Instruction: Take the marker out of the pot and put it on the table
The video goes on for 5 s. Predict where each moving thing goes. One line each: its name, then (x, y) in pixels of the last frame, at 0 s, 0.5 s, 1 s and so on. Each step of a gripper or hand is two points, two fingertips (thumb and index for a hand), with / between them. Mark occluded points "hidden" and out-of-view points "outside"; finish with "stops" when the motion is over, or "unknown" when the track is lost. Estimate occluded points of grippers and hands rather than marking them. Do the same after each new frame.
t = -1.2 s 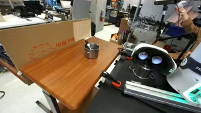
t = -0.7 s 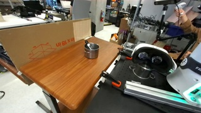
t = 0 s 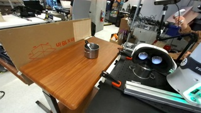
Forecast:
white marker with black cap: (90, 47) (90, 47) (90, 47) (90, 47) (90, 47) (90, 47) (91, 47) (92, 45) (91, 39) (89, 40) (86, 46)
white VR controller: (180, 16) (178, 20) (177, 25) (176, 29) (175, 31) (173, 32) (173, 32) (175, 26) (174, 19) (171, 20) (167, 26)
human hand: (180, 17)/(175, 18) (179, 21)/(174, 23) (178, 26)/(173, 28) (177, 29)/(173, 31) (176, 31)/(172, 33) (175, 33)/(171, 35) (175, 32)/(171, 35) (176, 26)/(171, 28) (175, 20)/(170, 21) (173, 20)/(167, 22) (169, 26)/(164, 28)
gripper: (110, 11)/(108, 10) (105, 23)/(102, 25) (102, 31)/(98, 33) (98, 36)/(92, 39) (94, 39)/(88, 43) (91, 41)/(86, 44) (89, 42)/(88, 43) (90, 42)/(88, 42) (88, 33)/(87, 34) (85, 29)/(84, 29) (80, 39)/(79, 40)

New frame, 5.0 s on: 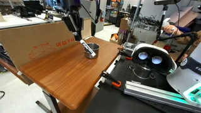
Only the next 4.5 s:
white marker with black cap: (86, 46) (83, 50) (82, 55) (82, 60) (82, 64) stops
white VR controller: (167, 26) (165, 34) (165, 38) (166, 42) (166, 45) (167, 42) (168, 33) (171, 20) (172, 21) hidden
human hand: (169, 26)/(164, 28) (167, 34)/(162, 36) (167, 38)/(162, 40) (168, 41)/(163, 44) (169, 44)/(164, 47) (168, 41)/(163, 43) (170, 32)/(164, 35) (173, 20)/(167, 23) (174, 22)/(169, 24) (172, 41)/(168, 43)
gripper: (80, 39)/(79, 40) (77, 45)/(75, 45) (78, 51)/(76, 52) (78, 58)/(76, 59) (78, 59)/(74, 62) (78, 55)/(69, 61) (75, 53)/(65, 59) (67, 39)/(54, 43) (63, 30)/(50, 33) (64, 30)/(51, 34)

